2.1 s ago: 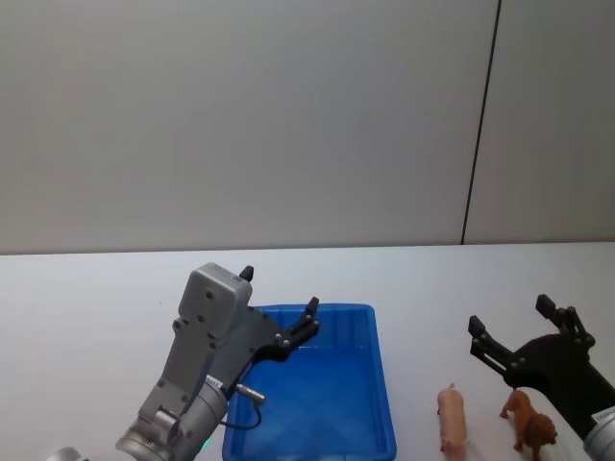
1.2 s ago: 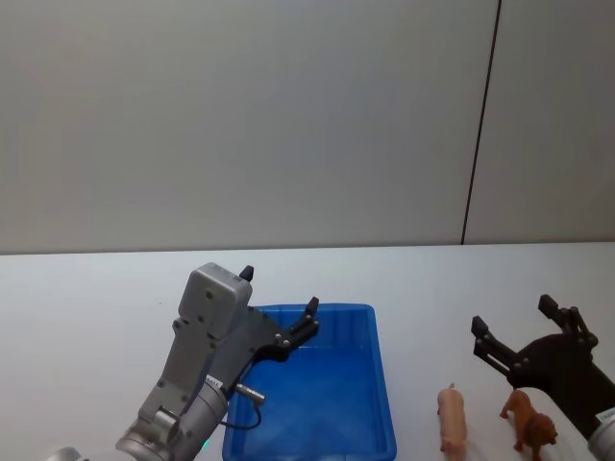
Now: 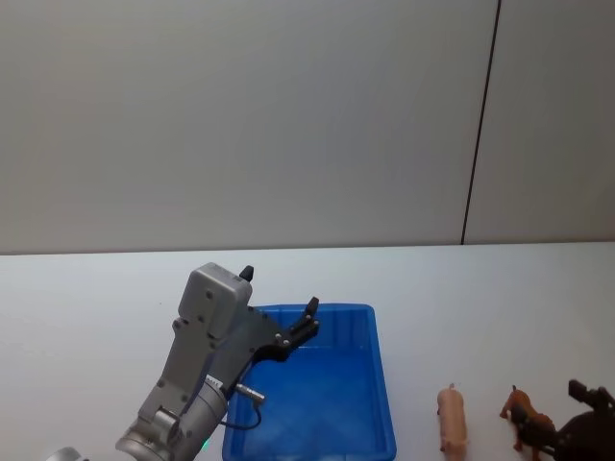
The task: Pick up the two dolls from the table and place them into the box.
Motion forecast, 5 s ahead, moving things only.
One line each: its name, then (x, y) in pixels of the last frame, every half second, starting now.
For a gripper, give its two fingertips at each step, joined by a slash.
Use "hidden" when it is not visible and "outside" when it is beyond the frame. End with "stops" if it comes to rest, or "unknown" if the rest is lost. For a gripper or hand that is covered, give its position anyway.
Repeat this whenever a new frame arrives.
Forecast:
brown toy lion: (529, 424) (529, 424) (527, 423) (526, 380) (478, 325) (401, 331) (316, 384) (301, 421) stops
robot's right gripper: (514, 410)/(568, 386) (511, 439)/(560, 417) (523, 438)/(547, 427) (523, 402)/(546, 390) (479, 346)/(501, 332) (403, 341)/(422, 326) (347, 360)/(379, 334) (373, 362)/(418, 328) (422, 389)/(469, 358) (436, 430)/(483, 399) (432, 448)/(477, 419)

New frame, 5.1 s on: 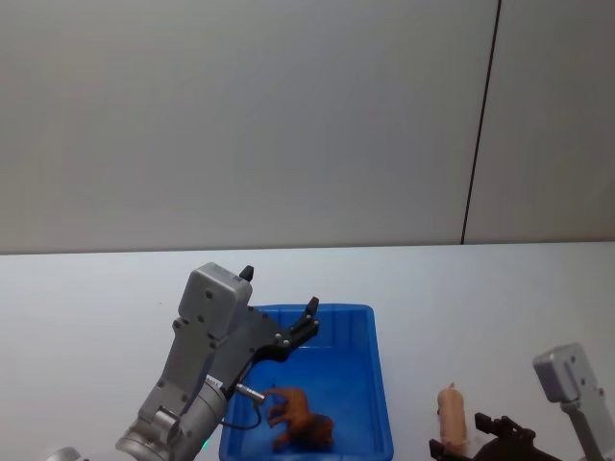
brown toy lion: (301, 421) (301, 421) (301, 421) (301, 421) (296, 422) (285, 424) (279, 425) stops
pink toy pig: (452, 424) (439, 412) (427, 373) (393, 344) (362, 345) (348, 384) (339, 407) stops
robot's left gripper: (250, 270)/(311, 301) (250, 270)/(311, 301) (250, 270)/(311, 301) (250, 270)/(311, 301) (250, 270)/(311, 301) (250, 270)/(311, 301) (250, 270)/(311, 301) (216, 281)/(277, 311) (144, 328)/(207, 356) (114, 377)/(178, 404) (114, 409)/(176, 433)
robot's right gripper: (432, 446)/(474, 420) (437, 433)/(459, 421) (439, 397)/(452, 389) (404, 345)/(417, 335) (360, 347)/(383, 329) (359, 357)/(403, 324) (412, 370)/(458, 337) (432, 375)/(478, 342) (438, 377)/(484, 344) stops

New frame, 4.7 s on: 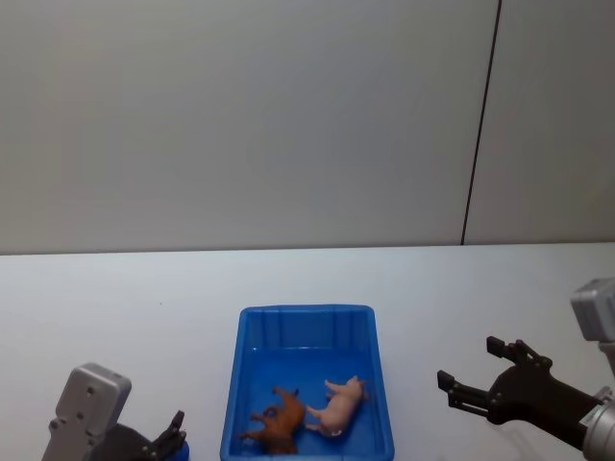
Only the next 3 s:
round blue toy: (168, 450) (168, 450) (168, 437) (168, 424) (167, 411) (203, 355) (251, 337)
robot's left gripper: (113, 391)/(176, 417) (117, 419)/(178, 442) (130, 434)/(187, 457) (153, 440)/(186, 456) (153, 401)/(178, 415) (189, 342)/(208, 355) (246, 317)/(273, 339)

